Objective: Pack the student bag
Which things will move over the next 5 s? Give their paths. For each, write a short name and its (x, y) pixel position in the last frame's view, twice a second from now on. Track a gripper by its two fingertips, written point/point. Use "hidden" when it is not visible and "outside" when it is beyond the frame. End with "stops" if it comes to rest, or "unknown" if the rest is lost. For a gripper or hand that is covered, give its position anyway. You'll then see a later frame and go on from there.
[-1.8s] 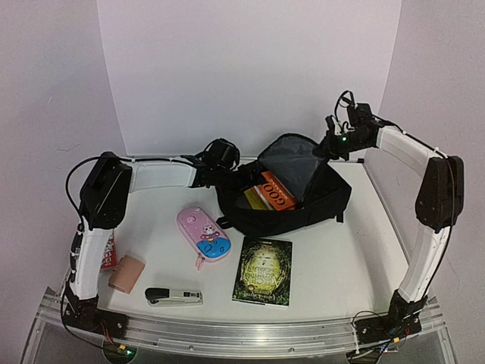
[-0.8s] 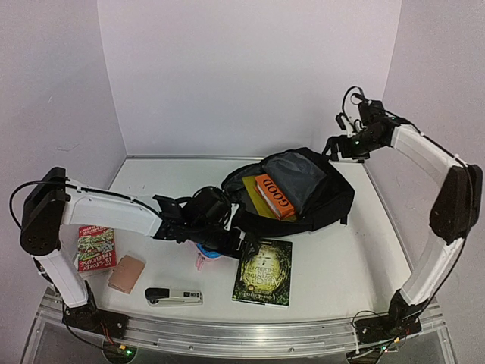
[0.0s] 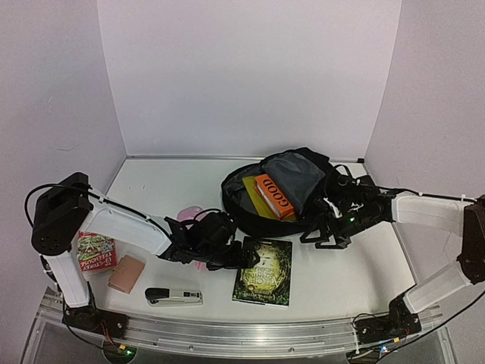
green hardcover book: (264, 271) (265, 271) (268, 272) (276, 269) (282, 259) (282, 247) (279, 257) (277, 262) (278, 263) (279, 262) (281, 260)
robot's left gripper: (231, 262)/(258, 260) (242, 263)/(264, 260) (247, 263)/(258, 263) (255, 260)/(256, 260) (268, 242)/(269, 242) (279, 229)/(282, 229) (270, 257)/(280, 257) (245, 259)/(264, 257) (253, 261)/(263, 260) (262, 259)/(268, 259) (269, 251)/(272, 250)
robot's right gripper: (301, 240)/(315, 246) (286, 266)/(297, 270) (287, 267)/(296, 271) (292, 270)/(302, 273) (300, 264)/(310, 266) (295, 245)/(303, 246) (287, 231)/(294, 232) (291, 250)/(304, 252) (292, 260)/(302, 263) stops

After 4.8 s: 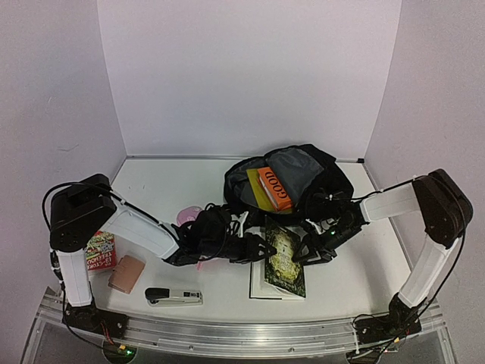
green hardcover book: (280, 259) (281, 261) (283, 260) (286, 257) (289, 257) (292, 253) (292, 195) (284, 150) (275, 164) (269, 163) (263, 166)
robot's left gripper: (269, 253)/(276, 252) (264, 254)/(269, 252) (267, 254)/(268, 253) (266, 252)/(267, 252) (268, 253)/(269, 253) (272, 250)/(272, 250) (244, 194)/(260, 193) (237, 211)/(252, 206) (247, 199)/(255, 194) (241, 193)/(247, 184) (241, 180)/(241, 179)
robot's right gripper: (293, 260)/(302, 263) (293, 257)/(302, 260) (294, 245)/(305, 251) (310, 228)/(320, 231) (310, 234)/(315, 237) (313, 236)/(314, 237) (318, 185)/(318, 186) (311, 141)/(312, 143) (303, 156)/(303, 157) (299, 154)/(299, 156) (296, 155)/(296, 159)

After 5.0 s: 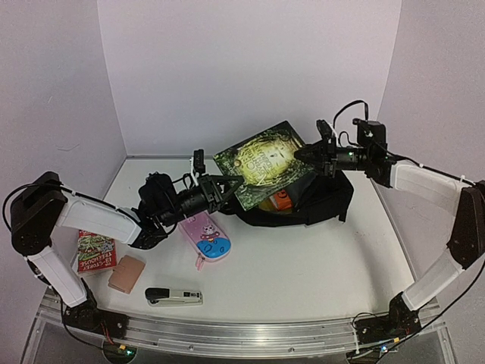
black backpack: (290, 187) (290, 187) (290, 189) (290, 189) (291, 191) (290, 193) (288, 195) (285, 196) stops
orange book: (275, 188) (275, 188) (275, 188) (275, 188) (281, 187) (285, 189) (286, 192) (282, 197) (280, 196) (278, 197) (276, 198)
green hardcover book: (264, 165) (239, 184) (228, 182) (226, 184) (241, 191) (253, 193) (254, 190) (261, 183) (275, 188) (273, 189) (270, 190)
robot's left gripper: (241, 180)/(241, 179) (221, 194)/(223, 193) (209, 191)/(211, 189) (208, 193)/(209, 192) (220, 202)/(222, 200) (238, 199)/(239, 197) (233, 196)/(234, 194) (250, 184)/(251, 182) (260, 198)/(268, 185) (221, 184)/(244, 169) (140, 229)/(166, 216)
robot's right gripper: (296, 155)/(296, 159) (291, 161)/(304, 160) (274, 182)/(286, 175) (286, 183)/(288, 182) (288, 172)/(288, 172) (289, 170)/(289, 170) (285, 172)/(285, 172) (282, 175)/(282, 175) (283, 168)/(283, 168) (289, 168)/(289, 168) (277, 182)/(295, 180)

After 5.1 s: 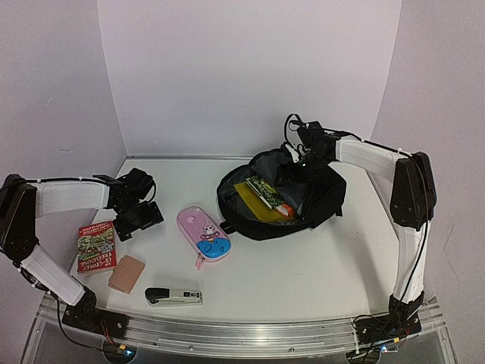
red paperback book: (97, 247) (97, 247) (97, 247) (97, 247) (98, 244) (107, 224) (111, 219) (116, 214) (124, 202) (148, 197) (164, 195)
robot's left gripper: (131, 235)/(157, 222) (99, 248)/(121, 230) (93, 257)/(112, 237) (88, 265)/(102, 241) (84, 271)/(98, 246) (108, 245)/(122, 225) (110, 233)/(130, 215) (99, 233)/(115, 216) (108, 207)/(123, 193) (144, 199)/(155, 192) (148, 205)/(156, 197)
robot's right gripper: (276, 185)/(296, 181) (276, 184)/(297, 180) (276, 184)/(297, 181) (276, 184)/(297, 181) (276, 184)/(297, 180) (276, 185)/(296, 181) (275, 185)/(296, 181) (275, 185)/(296, 182) (273, 187)/(293, 184) (252, 184)/(271, 181) (204, 183)/(222, 180)

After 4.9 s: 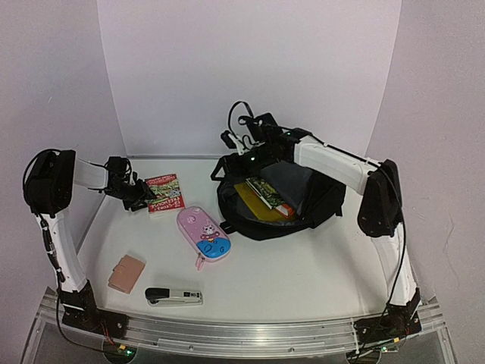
red paperback book: (164, 195) (166, 194) (173, 190) (180, 187) (194, 190) (200, 191) (204, 189) (205, 189) (207, 188) (208, 187) (196, 175)
robot's left gripper: (147, 205)/(156, 197) (150, 203)/(158, 197) (155, 193)/(165, 189) (164, 187)/(174, 186) (182, 190)/(191, 189) (182, 196)/(193, 192) (186, 193)/(192, 189) (191, 186)/(197, 181) (195, 187)/(199, 184) (199, 187)/(199, 186) (185, 173)/(186, 172)
robot's right gripper: (213, 178)/(231, 176) (192, 198)/(210, 197) (200, 190)/(215, 189) (202, 191)/(216, 189) (199, 188)/(210, 188) (209, 200)/(219, 199) (210, 202)/(218, 201) (210, 202)/(217, 201) (210, 202)/(217, 202) (208, 202)/(217, 202) (215, 181)/(235, 184)

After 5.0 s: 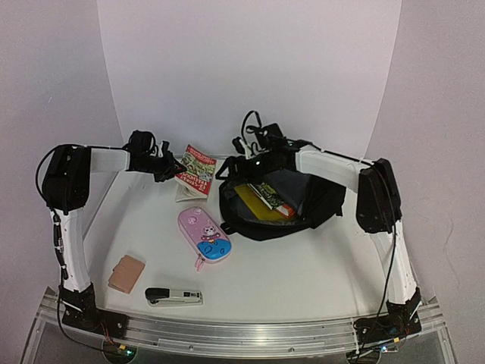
red paperback book: (195, 174) (223, 135) (241, 133) (258, 130) (259, 126) (258, 134) (257, 140) (251, 155) (230, 168) (233, 179) (238, 191)
robot's left gripper: (185, 171)/(186, 170) (206, 137)/(207, 137) (227, 152)/(227, 152) (208, 152)/(214, 139) (234, 173)/(241, 159) (244, 159)/(246, 151) (246, 155)/(247, 143) (240, 161)/(240, 159) (215, 173)/(217, 170) (209, 183)/(211, 180) (211, 190)/(212, 187)
robot's right gripper: (218, 178)/(237, 181) (240, 161)/(256, 168) (250, 154)/(255, 158) (268, 135)/(270, 137) (267, 128)/(268, 131) (267, 138)/(268, 141) (265, 146)/(266, 149) (269, 154)/(282, 161) (276, 179)/(291, 173) (272, 195)/(284, 186) (281, 184)/(281, 184)

